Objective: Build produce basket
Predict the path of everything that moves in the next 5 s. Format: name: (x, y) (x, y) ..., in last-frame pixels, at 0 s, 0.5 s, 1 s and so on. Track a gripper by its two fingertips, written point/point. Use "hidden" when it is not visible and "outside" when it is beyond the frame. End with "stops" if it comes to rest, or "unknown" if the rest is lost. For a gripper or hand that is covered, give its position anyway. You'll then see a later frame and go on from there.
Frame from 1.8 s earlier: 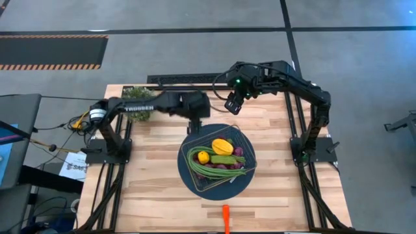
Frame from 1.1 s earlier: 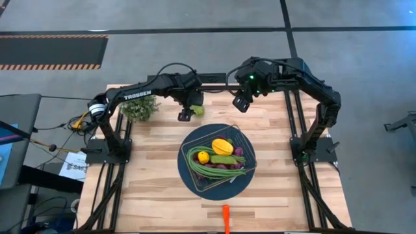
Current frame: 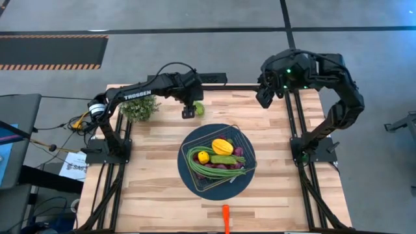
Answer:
robot's left gripper: (195, 99)/(196, 108) (197, 100)/(199, 109) (191, 98)/(198, 102) (192, 98)/(197, 104) (197, 107)/(195, 116) (195, 106)/(190, 114) (201, 105)/(195, 112) stops
robot's right gripper: (252, 89)/(258, 80) (247, 91)/(253, 82) (247, 92)/(253, 82) (247, 92)/(253, 82) (246, 92)/(252, 83) (236, 96)/(242, 87) stops

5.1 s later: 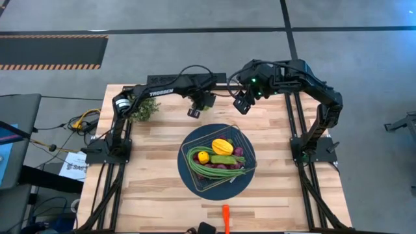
green chayote: (205, 104) (209, 106) (218, 124) (218, 146) (214, 159) (213, 161) stops
robot's left gripper: (204, 103)/(203, 107) (209, 99)/(208, 104) (217, 120)/(215, 125) (216, 140)/(215, 145) (210, 159)/(209, 164) (215, 156)/(213, 165) (213, 142)/(211, 152) (190, 120)/(191, 131) (160, 109)/(164, 119) (150, 116)/(153, 126) (150, 121)/(153, 131)
robot's right gripper: (235, 97)/(241, 89) (241, 92)/(247, 84) (264, 72)/(272, 65) (263, 78)/(270, 70) (257, 85)/(263, 76) (255, 87)/(261, 78) (255, 87)/(261, 78) (269, 89)/(274, 82) (274, 139)/(280, 135) (249, 183)/(254, 179) (234, 208)/(240, 204)

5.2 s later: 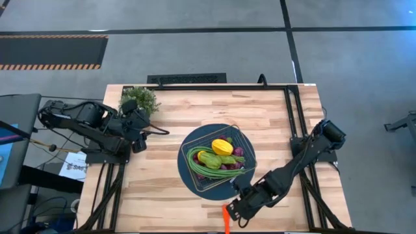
orange carrot: (226, 220) (226, 220) (226, 220) (226, 220) (226, 220) (226, 219) (228, 218) (227, 209) (222, 184) (220, 155) hidden
robot's right gripper: (233, 210)/(239, 206) (233, 227)/(237, 222) (231, 232)/(238, 224) (227, 226)/(235, 220) (223, 229)/(232, 224) (222, 222)/(232, 218) (228, 217)/(230, 216) (227, 216)/(228, 215) (225, 182)/(226, 182) (223, 152)/(223, 151) (228, 146)/(228, 145)

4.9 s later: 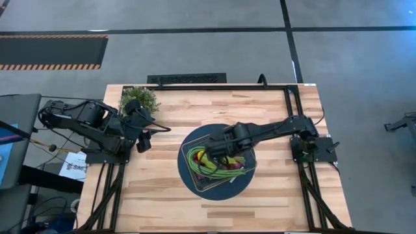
orange carrot: hidden hidden (241, 142) (235, 145) (229, 152) stops
robot's right gripper: (226, 145)/(226, 144) (238, 141)/(239, 140) (237, 141)/(238, 140) (233, 146)/(233, 146) (226, 155)/(227, 154) (228, 153)/(228, 153) (227, 157)/(230, 154) (224, 157)/(228, 153) (225, 158)/(229, 154) (227, 158)/(230, 153) (227, 163)/(231, 157)

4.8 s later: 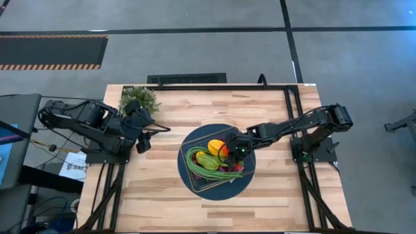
robot's left gripper: (155, 121)/(158, 132) (155, 122)/(158, 132) (153, 121)/(155, 132) (152, 122)/(154, 133) (145, 126)/(148, 135) (154, 133)/(155, 140) (152, 139)/(152, 146) (157, 148)/(156, 155) (160, 139)/(159, 146) (164, 138)/(164, 144) (165, 133)/(165, 140)
robot's right gripper: (227, 160)/(231, 155) (228, 163)/(231, 157) (225, 161)/(228, 155) (219, 155)/(223, 149) (231, 143)/(234, 137) (237, 155)/(235, 145) (244, 157)/(241, 147) (253, 159)/(249, 149) (257, 147)/(254, 138) (266, 142)/(263, 134) (273, 142)/(271, 134)

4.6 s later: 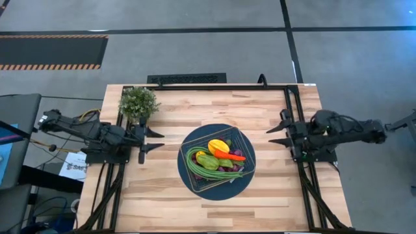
robot's left gripper: (164, 137)/(164, 143) (165, 134)/(165, 140) (166, 131)/(166, 137) (162, 133)/(162, 140) (155, 137)/(154, 143) (161, 139)/(160, 146) (160, 134)/(160, 140) (160, 133)/(160, 139) (160, 136)/(160, 142) (160, 137)/(160, 141) (160, 135)/(160, 138)
robot's right gripper: (268, 142)/(266, 133) (272, 142)/(270, 134) (271, 143)/(269, 135) (271, 143)/(269, 135) (272, 142)/(270, 135) (271, 143)/(269, 135) (272, 142)/(269, 135) (271, 138)/(270, 131) (269, 134)/(269, 133) (269, 128)/(269, 128) (269, 127)/(269, 127)

